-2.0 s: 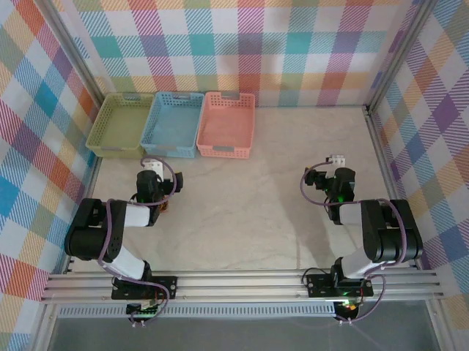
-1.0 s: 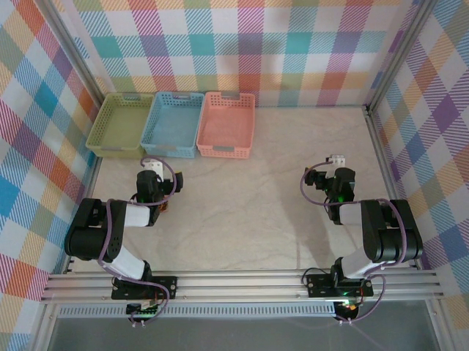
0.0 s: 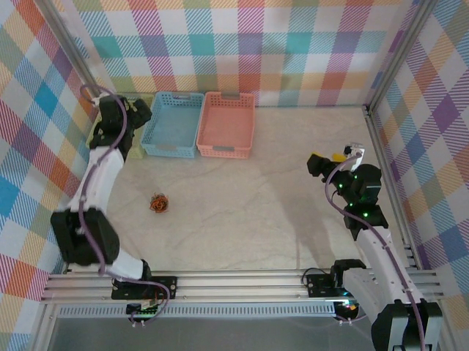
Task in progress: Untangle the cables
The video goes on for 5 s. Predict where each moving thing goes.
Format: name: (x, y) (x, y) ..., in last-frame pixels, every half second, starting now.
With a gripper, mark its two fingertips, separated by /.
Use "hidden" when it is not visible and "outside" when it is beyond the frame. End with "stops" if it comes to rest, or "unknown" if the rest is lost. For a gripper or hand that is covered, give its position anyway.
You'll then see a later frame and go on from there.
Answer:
green plastic basket: (121, 125) (121, 125) (121, 125) (125, 127) (139, 131) (163, 129) (168, 129) (172, 128) stops
blue plastic basket: (173, 124) (173, 124) (173, 124) (177, 124) (192, 124) (216, 127) (221, 127) (225, 127) stops
pink plastic basket: (227, 124) (227, 124) (227, 124) (231, 124) (246, 123) (269, 125) (275, 125) (279, 125) stops
tangled bundle of coloured cables: (159, 203) (159, 203) (159, 203) (159, 203) (159, 203) (159, 203) (159, 203) (159, 203) (159, 203) (165, 205) (178, 206)
robot's left gripper: (116, 122)/(139, 107) (129, 123)/(147, 112) (134, 134)/(150, 126) (146, 138)/(155, 134) (165, 139)/(167, 138) (194, 139)/(195, 139) (194, 139)/(206, 138) (165, 139)/(183, 133) (147, 199)/(166, 190) (154, 206)/(171, 198) (172, 206)/(182, 201)
robot's right gripper: (312, 153)/(332, 155) (302, 163)/(319, 165) (299, 167)/(315, 171) (299, 167)/(314, 171) (299, 167)/(314, 171) (298, 167)/(312, 171) (297, 168)/(311, 172) stops

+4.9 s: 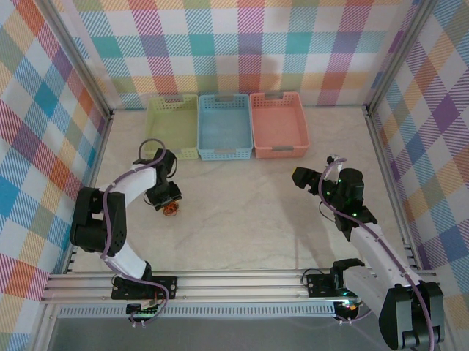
tangled bundle of coloured cables: (170, 206) (208, 207) (230, 207) stops
robot's left gripper: (165, 207)/(175, 201) (219, 205)/(231, 202) (219, 200)/(239, 197) (200, 203)/(217, 200) (208, 210)/(223, 207) (212, 209)/(224, 205) (211, 211)/(224, 207) (209, 211)/(222, 208) (204, 210)/(217, 206) stops
robot's right gripper: (294, 169)/(309, 173) (294, 169)/(309, 173) (294, 169)/(310, 174) (280, 172)/(292, 174) (244, 185)/(252, 186) (236, 194)/(242, 196) (233, 193)/(240, 195) (230, 192)/(238, 194) (232, 191)/(240, 193) (231, 193)/(240, 196) (230, 195)/(238, 198)

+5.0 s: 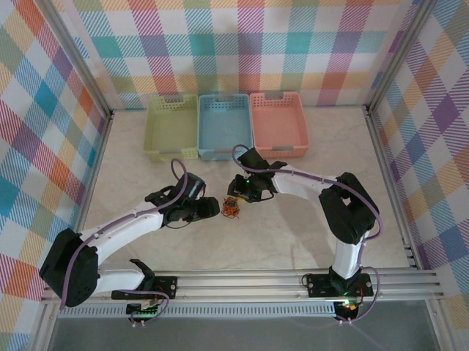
tangled bundle of coloured cables: (231, 207) (231, 207) (231, 207) (231, 207) (231, 207) (232, 205) (233, 204) (236, 205) (239, 205) (240, 206) (247, 202)
robot's left gripper: (202, 212)/(215, 208) (201, 213)/(215, 209) (205, 215)/(218, 211) (210, 215)/(223, 211) (217, 210)/(228, 206) (219, 209)/(228, 206) (220, 209)/(227, 206) (218, 205)/(229, 201) (222, 208)/(238, 202) (225, 210)/(239, 205) (225, 210)/(239, 205)
robot's right gripper: (230, 195)/(238, 198) (233, 195)/(236, 196) (233, 192)/(233, 192) (242, 191)/(248, 191) (235, 206)/(240, 207) (237, 205)/(240, 206) (238, 202)/(238, 202) (244, 202)/(244, 202) (244, 202)/(245, 202) (245, 201)/(245, 201) (249, 189)/(249, 189)

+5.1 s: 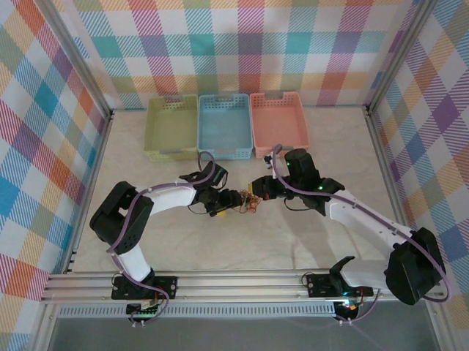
tangled bundle of coloured cables: (248, 202) (249, 202) (255, 200) (253, 207) (251, 209) (250, 210) (247, 212) (243, 214) (247, 212) (245, 212) (242, 211)
robot's left gripper: (225, 210)/(239, 205) (224, 210)/(237, 205) (221, 211)/(233, 207) (215, 205)/(228, 201) (240, 202)/(254, 204) (246, 204)/(257, 207) (252, 205)/(252, 205) (247, 202)/(247, 202) (247, 201)/(247, 201) (249, 200)/(250, 200) (254, 196)/(254, 196)
robot's right gripper: (250, 188)/(250, 187) (254, 187)/(254, 187) (262, 184)/(263, 183) (257, 200)/(257, 200) (258, 195)/(259, 195) (258, 195)/(259, 195) (258, 195)/(259, 195) (259, 189)/(266, 189) (253, 194)/(257, 191) (243, 197)/(247, 194) (235, 194)/(240, 191)

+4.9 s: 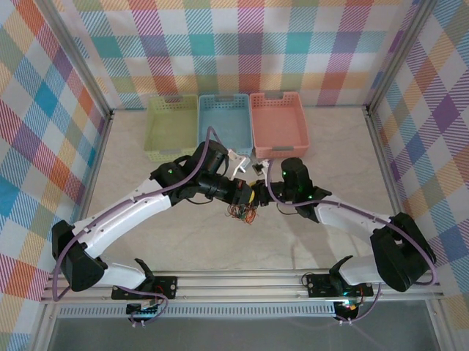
tangled bundle of coloured cables: (243, 211) (242, 215) (241, 220) (240, 221) (240, 221) (235, 218) (232, 216) (230, 207) (229, 201) stops
robot's left gripper: (253, 197)/(253, 197) (255, 181)/(255, 181) (239, 161)/(240, 161) (227, 152)/(228, 152) (223, 147)/(223, 148) (221, 141)/(221, 141) (221, 139)/(221, 139) (224, 136)/(225, 136) (229, 136)/(230, 136) (236, 125)/(236, 125) (229, 108)/(229, 108)
robot's right gripper: (236, 195)/(240, 191) (232, 190)/(237, 188) (234, 194)/(239, 195) (237, 194)/(243, 195) (246, 193)/(254, 184) (241, 214)/(245, 198) (229, 216)/(231, 200) (224, 208)/(226, 199) (220, 208)/(222, 198) stops

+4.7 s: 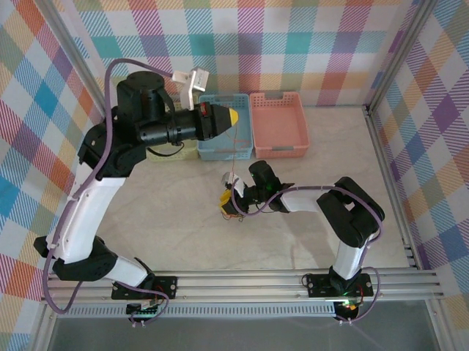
tangled bundle of coloured cables: (232, 199) (227, 199) (222, 198) (218, 199) (220, 202) (223, 201) (225, 201) stops
robot's left gripper: (236, 115)/(236, 115) (219, 106)/(219, 106) (170, 108)/(170, 108) (141, 140)/(142, 140) (165, 158)/(166, 158) (187, 143)/(187, 143) (197, 137)/(197, 137) (200, 137)/(201, 137) (204, 135)/(204, 135) (203, 131)/(203, 131) (187, 142)/(205, 136)
robot's right gripper: (219, 207)/(221, 200) (221, 205)/(223, 199) (222, 204)/(225, 197) (225, 204)/(228, 198) (226, 202)/(228, 197) (221, 204)/(225, 193) (216, 208)/(219, 197) (218, 201)/(221, 187) (220, 214)/(221, 203) (218, 209)/(218, 208) (220, 197)/(220, 197)

